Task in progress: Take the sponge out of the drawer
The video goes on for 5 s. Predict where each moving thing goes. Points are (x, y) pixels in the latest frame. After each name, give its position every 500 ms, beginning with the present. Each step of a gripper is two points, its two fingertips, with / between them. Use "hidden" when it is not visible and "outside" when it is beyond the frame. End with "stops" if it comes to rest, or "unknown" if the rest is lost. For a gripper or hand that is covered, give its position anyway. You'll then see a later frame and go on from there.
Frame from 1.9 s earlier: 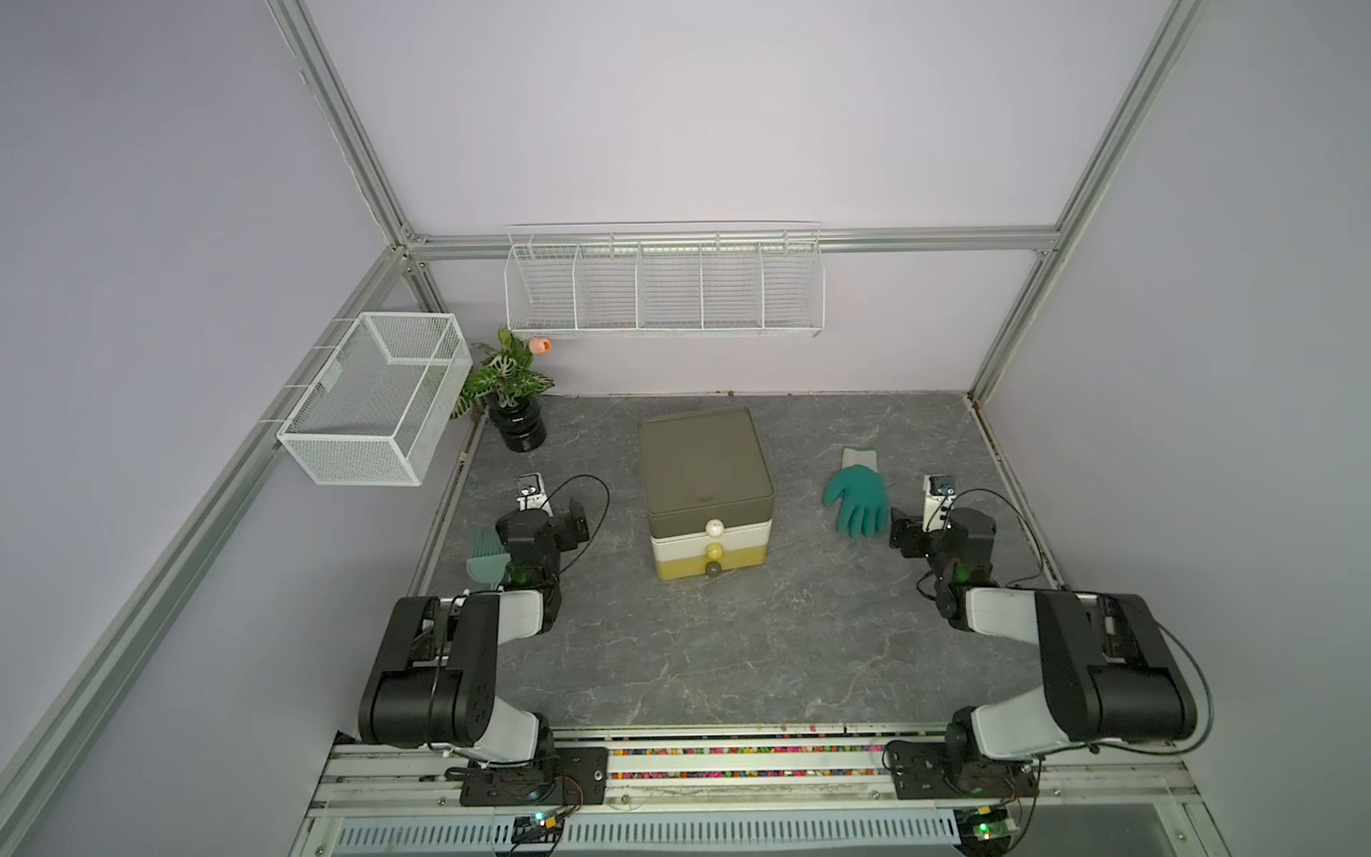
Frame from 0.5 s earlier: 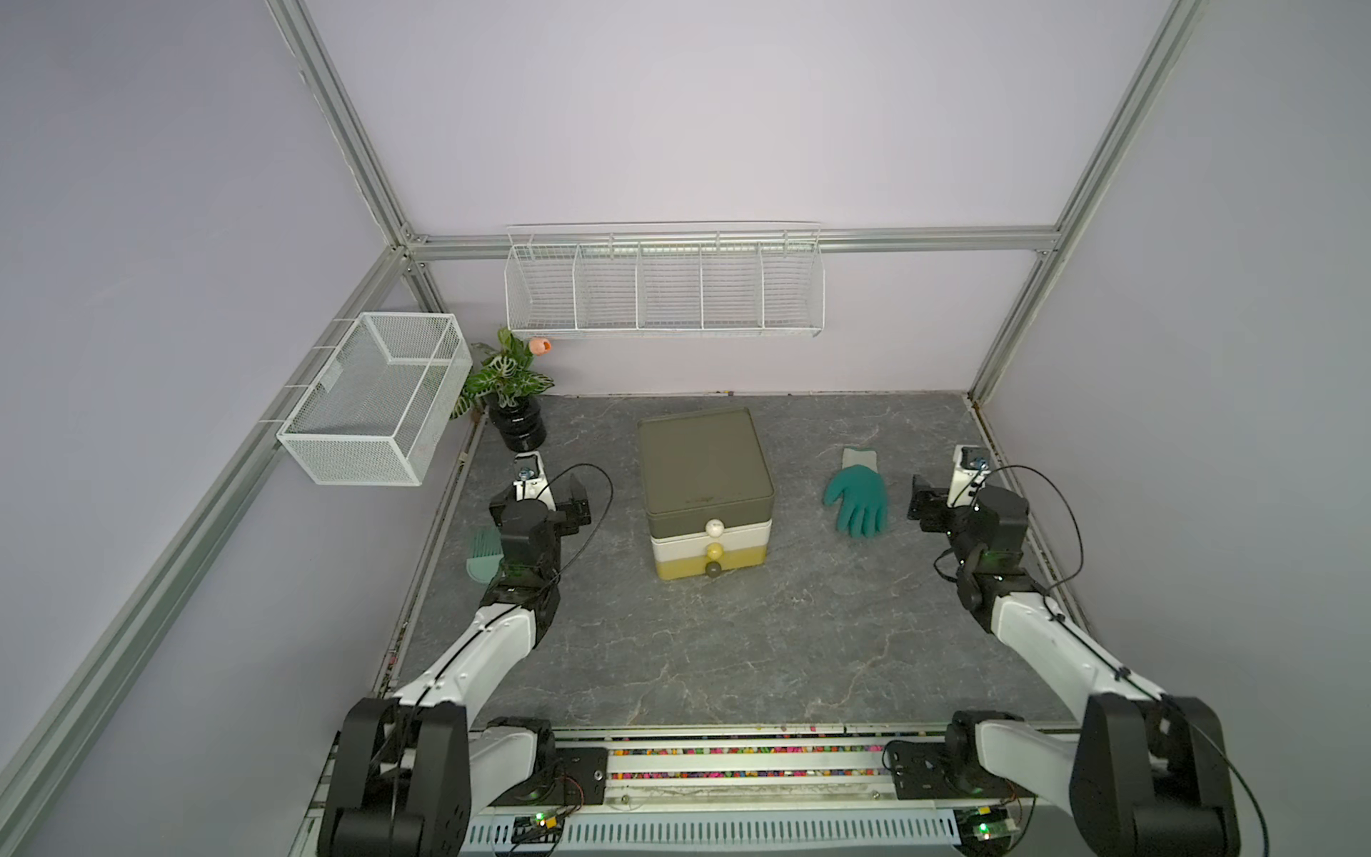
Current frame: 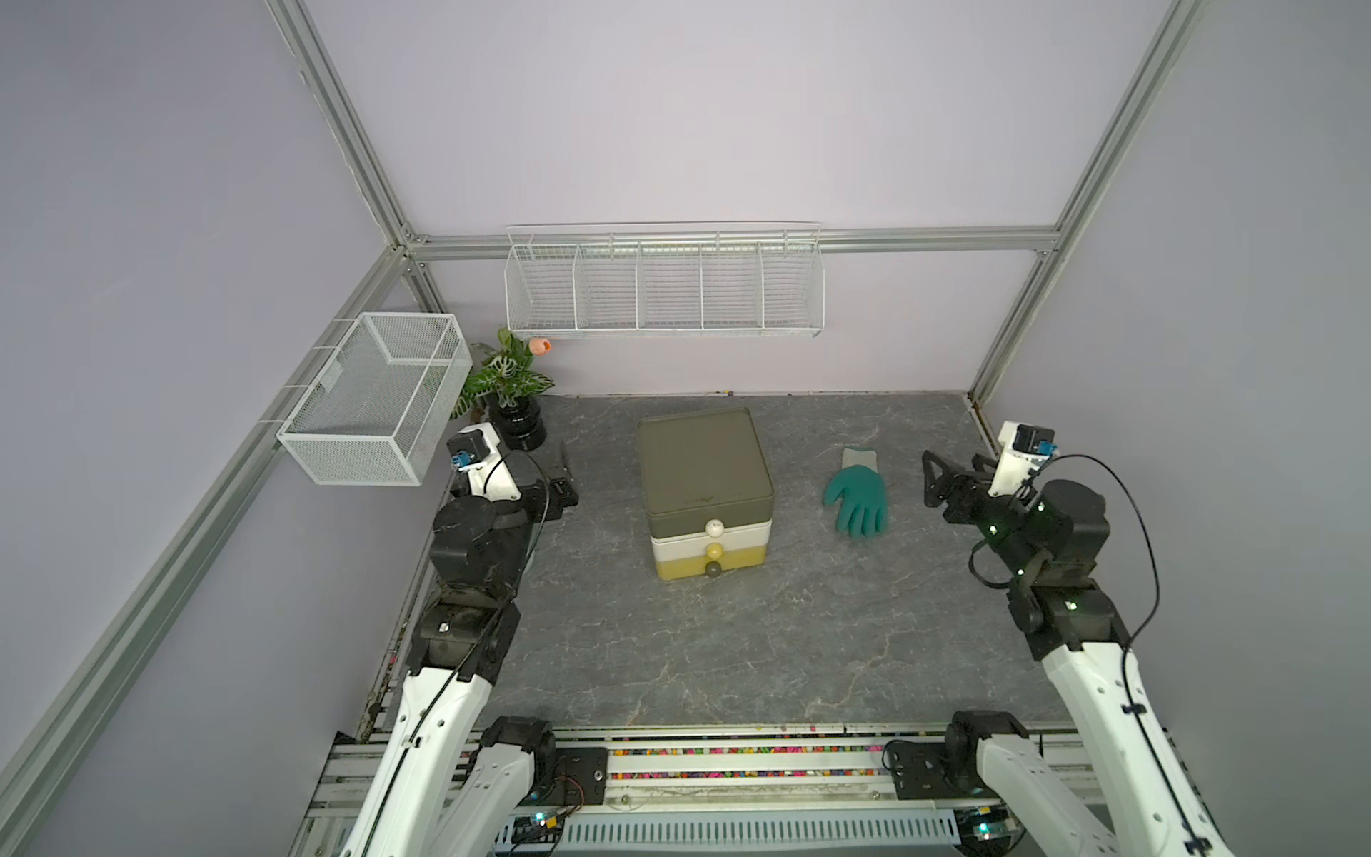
small olive, white and yellow drawer cabinet: (705, 491) (705, 491) (705, 491) (705, 491) (705, 491) (708, 489) (731, 484) (748, 480) stops
olive drawer with white knob: (705, 473) (705, 473) (705, 473) (705, 473) (705, 473) (708, 472) (731, 466) (748, 463) stops
robot's left gripper: (499, 455)/(560, 442) (574, 481)/(621, 476) (591, 484)/(636, 480) (597, 480)/(640, 477) (607, 476)/(644, 471) (625, 477)/(660, 472) (636, 471)/(672, 469) (641, 467)/(677, 466) (661, 452)/(699, 457) (659, 457)/(699, 462) (668, 463)/(706, 467)
robot's right gripper: (923, 454)/(972, 457) (817, 471)/(856, 468) (758, 463)/(793, 462) (762, 458)/(774, 458) (757, 454)/(767, 453) (763, 453)/(766, 453) (801, 453)/(804, 453) (805, 444)/(809, 444) (793, 419)/(824, 420) (800, 459)/(843, 455) (774, 514)/(819, 502)

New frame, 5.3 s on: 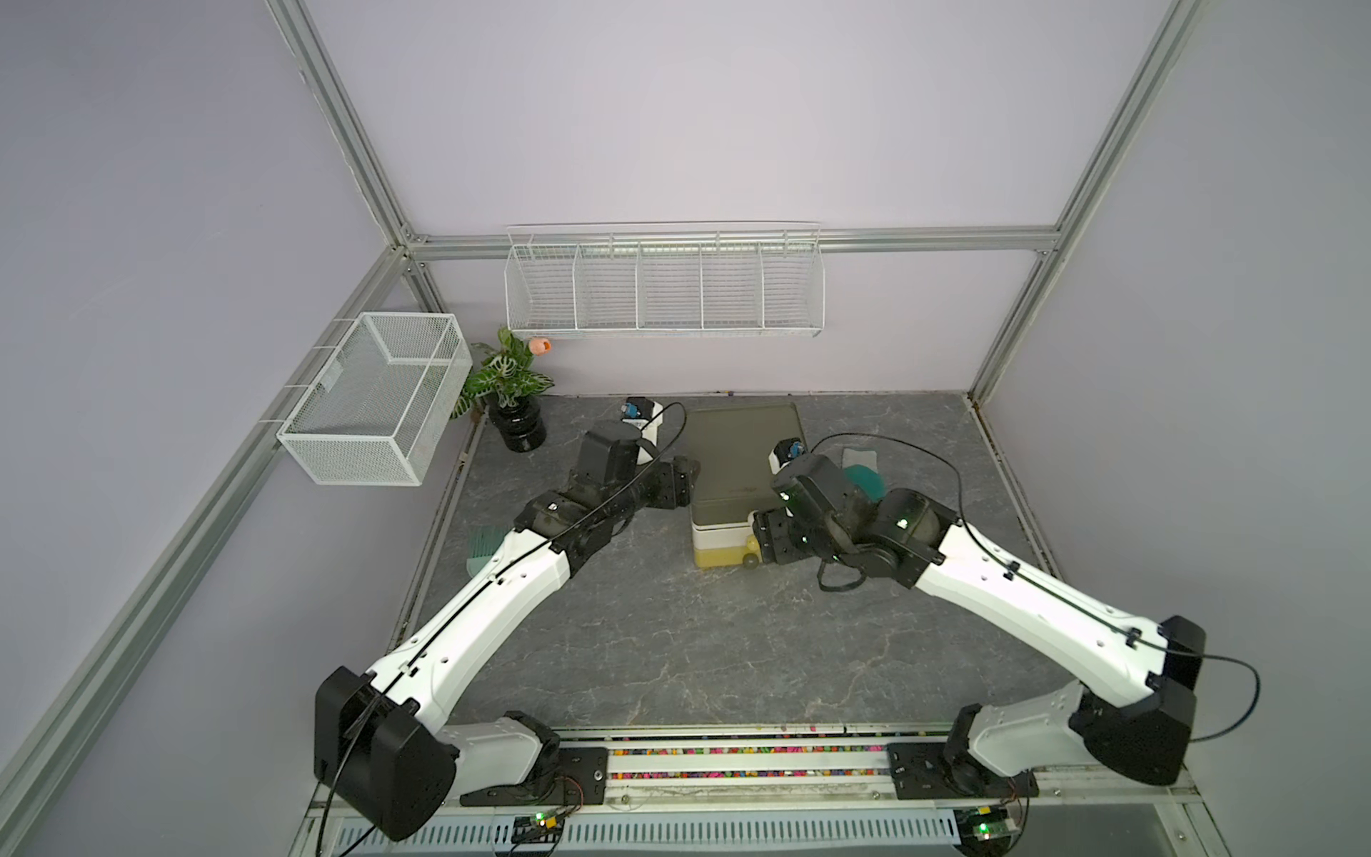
olive drawer with white knob: (752, 465) (752, 465) (752, 465) (752, 465) (751, 463) (750, 458) (746, 455) (737, 451) stops
robot's left gripper: (658, 463)/(698, 465) (657, 460)/(698, 461) (658, 460)/(699, 462) (660, 462)/(701, 464) (663, 463)/(703, 465) (667, 468)/(706, 469) (667, 454)/(706, 455) (652, 446)/(690, 442) (651, 442)/(683, 434) (670, 457)/(694, 450) (673, 455)/(692, 449)
robot's right gripper: (755, 528)/(798, 516) (743, 535)/(781, 525) (736, 523)/(770, 515) (740, 523)/(768, 517) (747, 522)/(766, 518) (753, 516)/(771, 511) (747, 514)/(765, 510) (736, 509)/(754, 506) (726, 505)/(743, 503) stops

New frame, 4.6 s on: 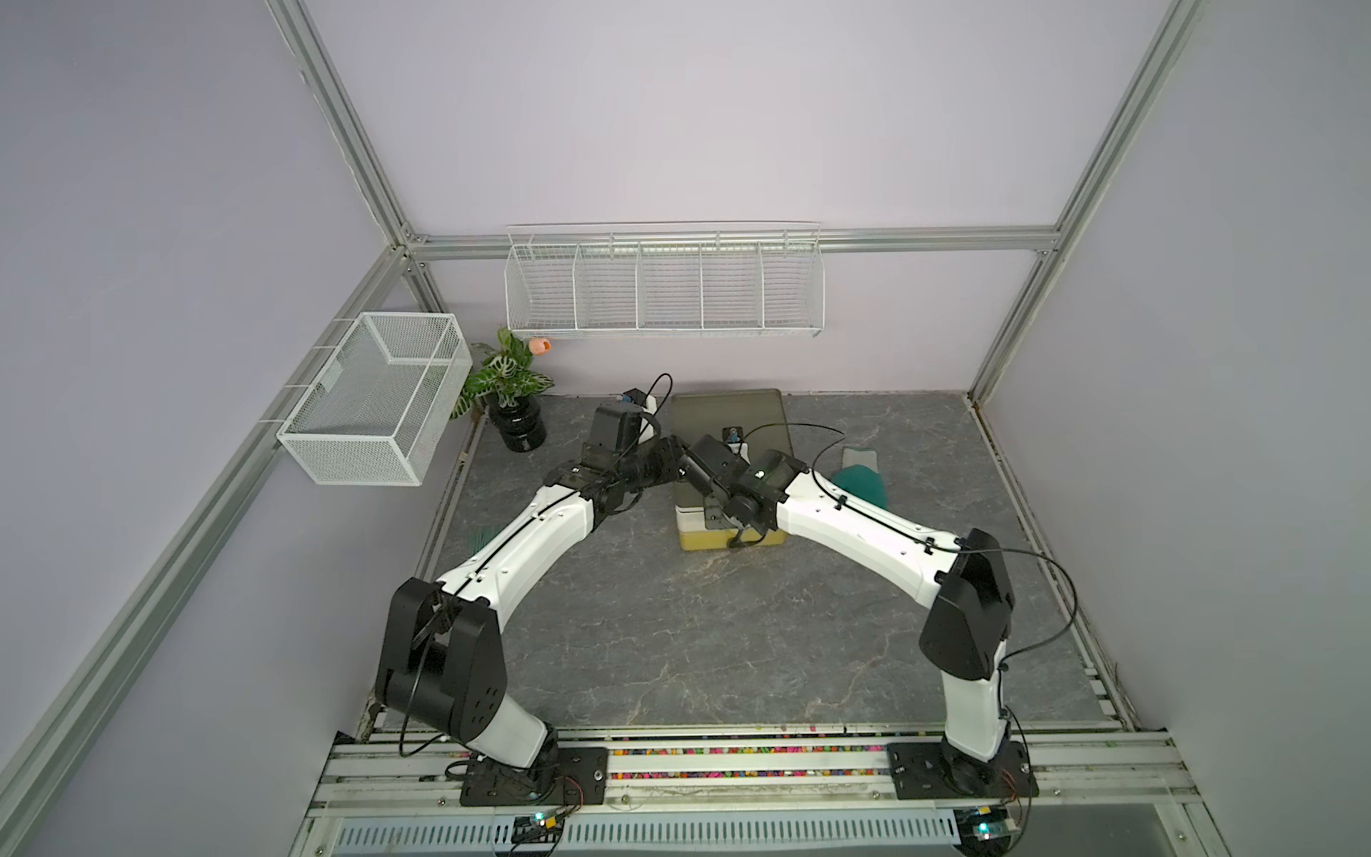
olive drawer with white knob: (730, 450) (730, 450) (737, 480) (742, 510) (745, 527) stops
green and yellow sponge: hidden hidden (713, 484) (717, 515) (719, 533) stops
green and yellow sponge: hidden hidden (763, 480) (766, 507) (769, 522) (771, 528) (771, 529) (771, 529) (771, 529) (771, 529) hidden
robot's right gripper: (724, 506)/(741, 504) (723, 506)/(741, 505) (729, 533)/(747, 532) (737, 566)/(756, 564) (738, 592)/(757, 591) (724, 593)/(757, 589) (726, 591)/(767, 586) (733, 568)/(796, 553) (722, 543)/(781, 524) (701, 551)/(754, 530) (699, 566)/(747, 545)

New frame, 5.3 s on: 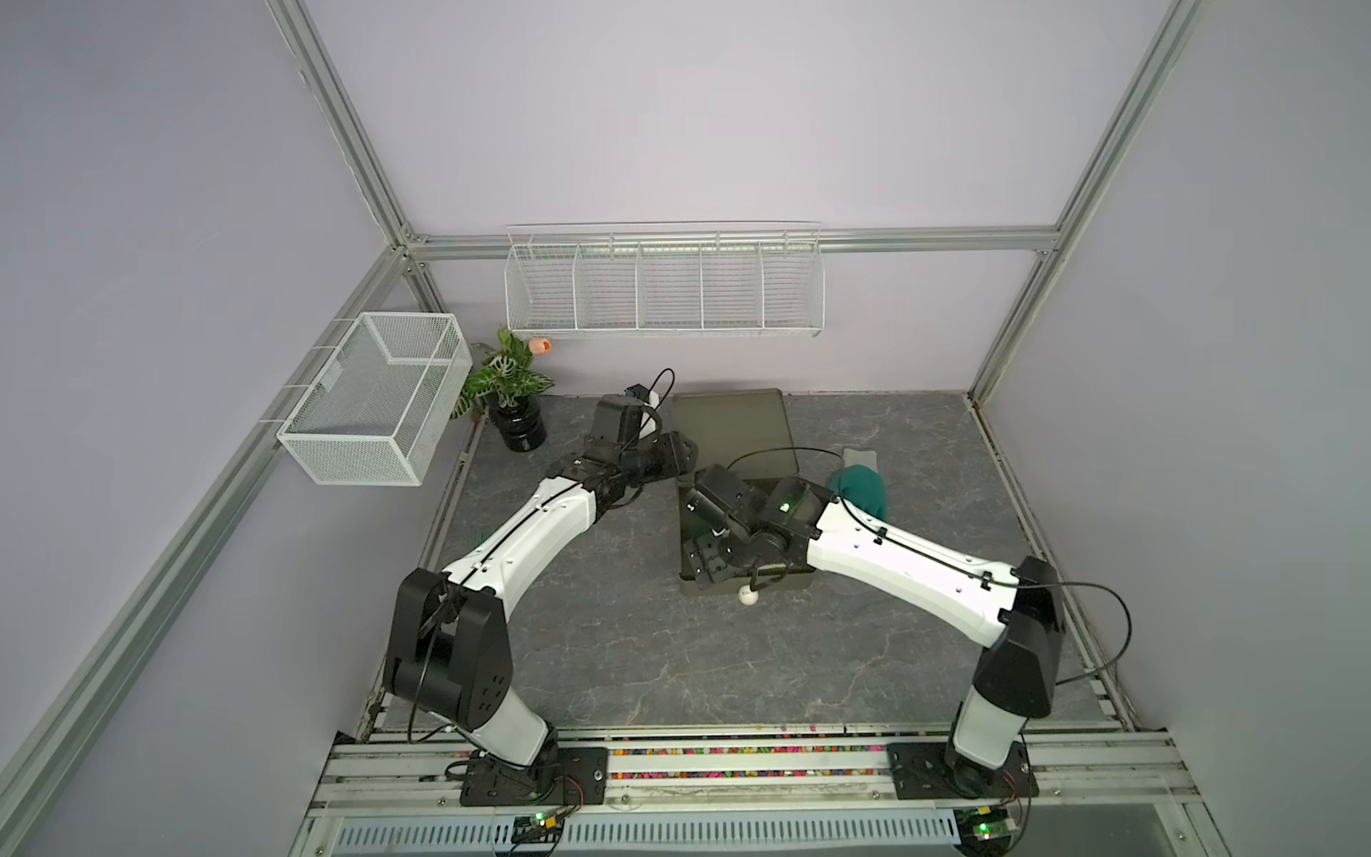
green and yellow sponge: (720, 540) (719, 539) (717, 537) (714, 532) (722, 521) (762, 499) (847, 511) (852, 540) (852, 555) (850, 568) (850, 568)
robot's right gripper: (696, 566)/(743, 544) (694, 562)/(746, 539) (697, 560)/(747, 537) (710, 553)/(740, 539) (719, 540)/(744, 528) (751, 512)/(780, 502) (845, 540)/(874, 535) (839, 556)/(867, 554) (838, 567)/(867, 565) (828, 572)/(873, 567) (842, 553)/(873, 553)

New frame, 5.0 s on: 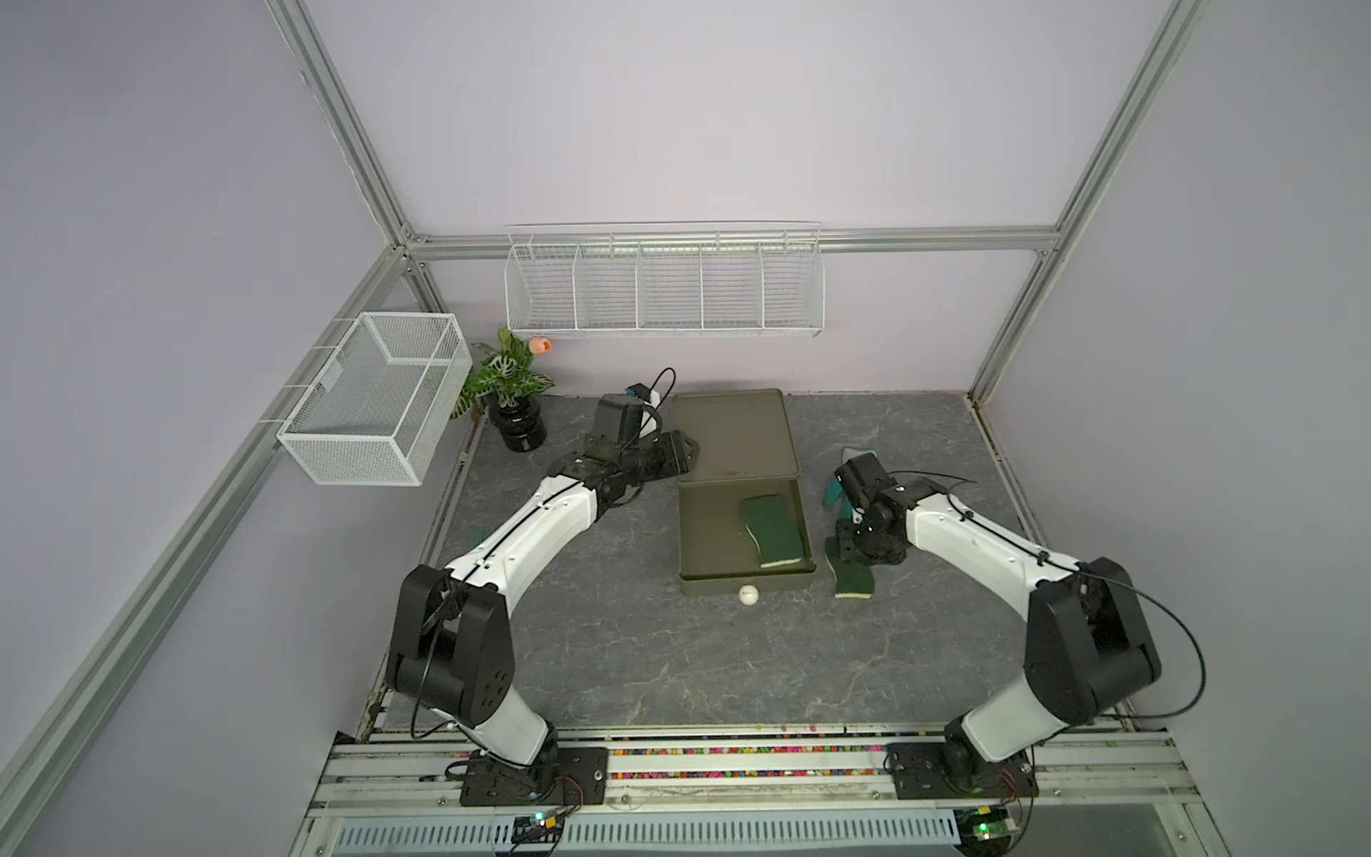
green and yellow sponge: (771, 529) (771, 529) (771, 529) (771, 529) (771, 529) (766, 530) (750, 533) stops
robot's right gripper: (842, 553)/(873, 553) (843, 569)/(870, 569) (840, 547)/(881, 548) (796, 516)/(852, 508) (743, 545)/(796, 524) (734, 548)/(785, 525) (714, 560)/(764, 536) (707, 549)/(756, 526) stops

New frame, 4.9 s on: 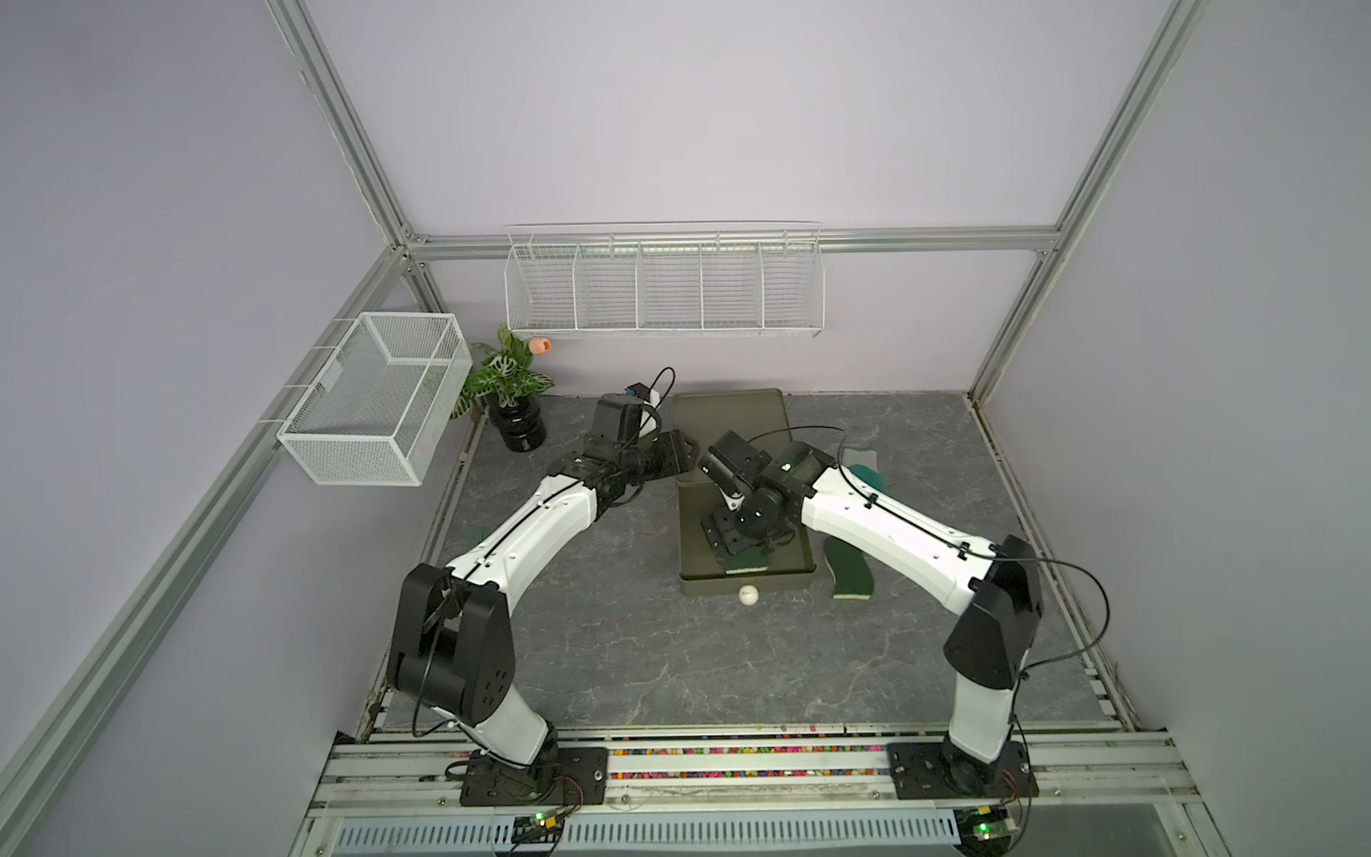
green and yellow sponge: (741, 538) (741, 538) (741, 538) (741, 538) (741, 538) (741, 538) (741, 538) (743, 538) (754, 523) (795, 524) (863, 589)
robot's right gripper: (716, 546)/(763, 526) (714, 546)/(765, 524) (729, 518)/(782, 497) (757, 533)/(807, 512) (731, 549)/(774, 527) (720, 542)/(766, 520) (717, 548)/(762, 525) (722, 546)/(763, 526) (731, 535)/(765, 520) (767, 509)/(804, 494) (846, 597)/(885, 584)

